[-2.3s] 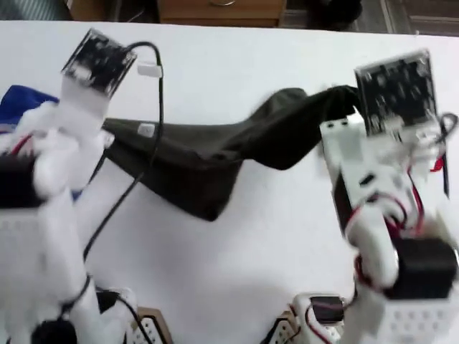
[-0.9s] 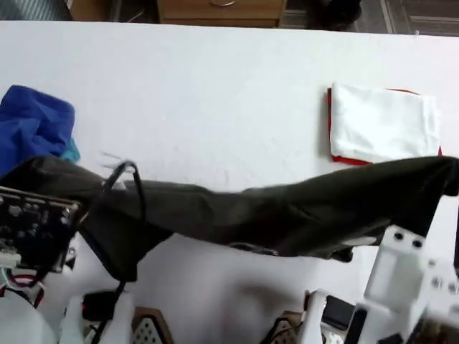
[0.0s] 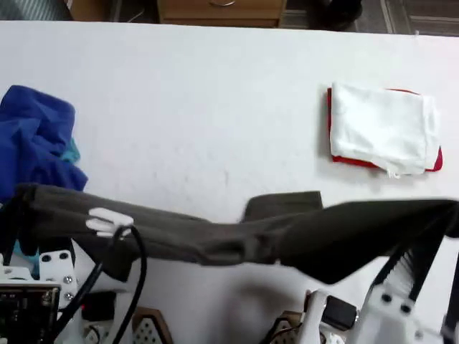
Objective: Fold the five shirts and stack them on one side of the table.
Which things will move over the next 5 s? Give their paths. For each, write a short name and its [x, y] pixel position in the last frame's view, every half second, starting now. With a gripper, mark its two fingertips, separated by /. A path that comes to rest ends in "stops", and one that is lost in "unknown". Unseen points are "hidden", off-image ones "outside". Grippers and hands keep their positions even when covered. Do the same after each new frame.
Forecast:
dark olive printed T-shirt: [237, 235] [229, 271] [229, 279] [229, 281] [229, 283] [226, 267] [212, 196] [215, 168] [218, 140] [217, 137] [214, 151]
left gripper: [20, 196]/[27, 198] [10, 202]/[17, 204] [10, 202]/[17, 204] [11, 211]/[18, 212] [11, 219]/[18, 220] [18, 210]/[25, 212] [49, 141]/[56, 142] [70, 101]/[76, 102] [91, 61]/[97, 61] [105, 64]/[111, 64] [111, 97]/[116, 98]
right gripper: [448, 208]/[455, 211] [437, 295]/[447, 299] [441, 290]/[450, 294] [441, 283]/[450, 287] [441, 277]/[450, 281] [428, 239]/[438, 242] [378, 101]/[386, 101] [363, 66]/[370, 67] [349, 32]/[355, 33] [337, 41]/[342, 42] [327, 85]/[333, 86]

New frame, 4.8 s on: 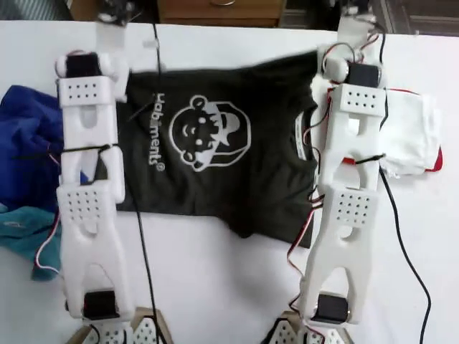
dark olive printed T-shirt: [214, 147] [214, 158] [214, 161] [214, 164] [214, 167] [214, 171] [214, 176] [214, 179] stops
left gripper: [109, 86]/[115, 87] [113, 114]/[119, 115] [110, 125]/[116, 126] [108, 135]/[113, 137] [105, 146]/[110, 148] [103, 158]/[108, 160] [102, 175]/[107, 178] [104, 195]/[110, 198] [99, 190]/[109, 194] [83, 158]/[99, 163] [97, 142]/[114, 147]
right gripper: [331, 69]/[336, 70] [322, 109]/[328, 110] [320, 123]/[326, 123] [318, 137]/[324, 136] [316, 150]/[322, 150] [318, 175]/[323, 174] [323, 197]/[328, 196] [317, 228]/[324, 226] [318, 229]/[329, 226] [328, 193]/[343, 190] [309, 164]/[325, 160]

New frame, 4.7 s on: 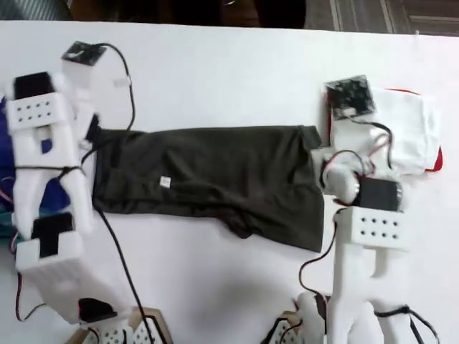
left gripper: [77, 145]/[95, 150] [110, 140]/[128, 144] [113, 138]/[129, 143] [108, 134]/[118, 137] [109, 131]/[122, 135] [114, 142]/[129, 147] [120, 157]/[134, 162] [125, 172]/[140, 176] [126, 173]/[137, 177] [126, 175]/[133, 177] [122, 189]/[127, 191]
right gripper: [333, 179]/[349, 176] [293, 153]/[309, 149] [286, 146]/[301, 142] [298, 136]/[310, 133] [304, 123]/[318, 119] [310, 138]/[324, 134] [315, 160]/[328, 157] [320, 181]/[332, 178] [318, 186]/[330, 182] [317, 190]/[328, 186] [317, 190]/[328, 186]

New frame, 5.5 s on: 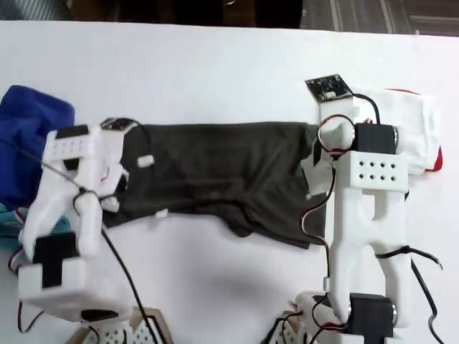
left gripper: [106, 209]/[112, 211] [99, 198]/[105, 200] [102, 194]/[108, 195] [95, 182]/[101, 183] [90, 196]/[96, 197] [86, 201]/[92, 202] [84, 173]/[90, 173] [87, 157]/[93, 157] [92, 149]/[97, 149] [87, 139]/[93, 138] [87, 133]/[95, 133]
right gripper: [317, 190]/[328, 186] [317, 190]/[328, 186] [317, 190]/[328, 186] [317, 190]/[328, 186] [317, 190]/[328, 186] [316, 189]/[327, 186] [311, 186]/[322, 182] [309, 184]/[320, 181] [309, 184]/[320, 181] [309, 184]/[320, 181] [300, 187]/[311, 183]

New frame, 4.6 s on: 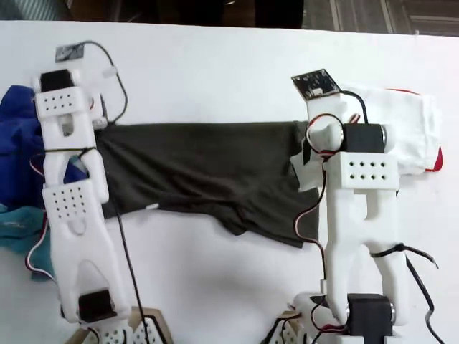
dark olive printed T-shirt: [208, 174] [206, 173] [205, 172] [205, 172] [205, 172] [205, 170] [205, 167] [202, 162] stops
left gripper: [86, 137]/[92, 136] [87, 132]/[96, 132] [95, 141]/[106, 142] [102, 166]/[116, 168] [104, 181]/[119, 183] stops
right gripper: [309, 184]/[320, 181] [298, 188]/[309, 183] [280, 215]/[291, 207] [270, 238]/[281, 225] [273, 242]/[278, 233] [279, 228]/[282, 223] [284, 203]/[288, 198] [283, 169]/[287, 164] [285, 150]/[291, 142] [283, 161]/[293, 149] [274, 163]/[281, 155]

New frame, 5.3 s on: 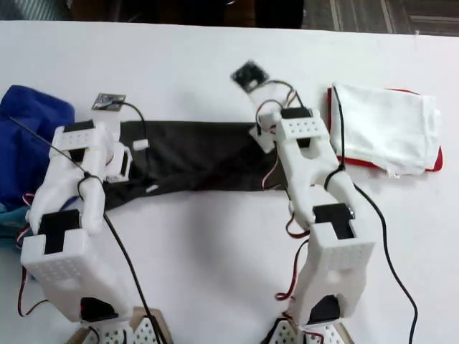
left gripper: [105, 183]/[120, 186] [105, 183]/[120, 186] [105, 183]/[120, 186] [105, 183]/[120, 186] [105, 183]/[120, 186] [105, 183]/[120, 186] [105, 183]/[120, 186] [110, 183]/[125, 185] [122, 182]/[137, 186] [141, 181]/[157, 187] [156, 180]/[171, 188]
right gripper: [272, 143]/[276, 139] [281, 141]/[288, 135] [278, 150]/[288, 142] [257, 150]/[264, 145] [262, 160]/[268, 155] [270, 171]/[276, 167] [279, 183]/[284, 178] [286, 193]/[292, 189] [303, 204]/[309, 200] [330, 214]/[336, 213] [350, 222]/[356, 222]

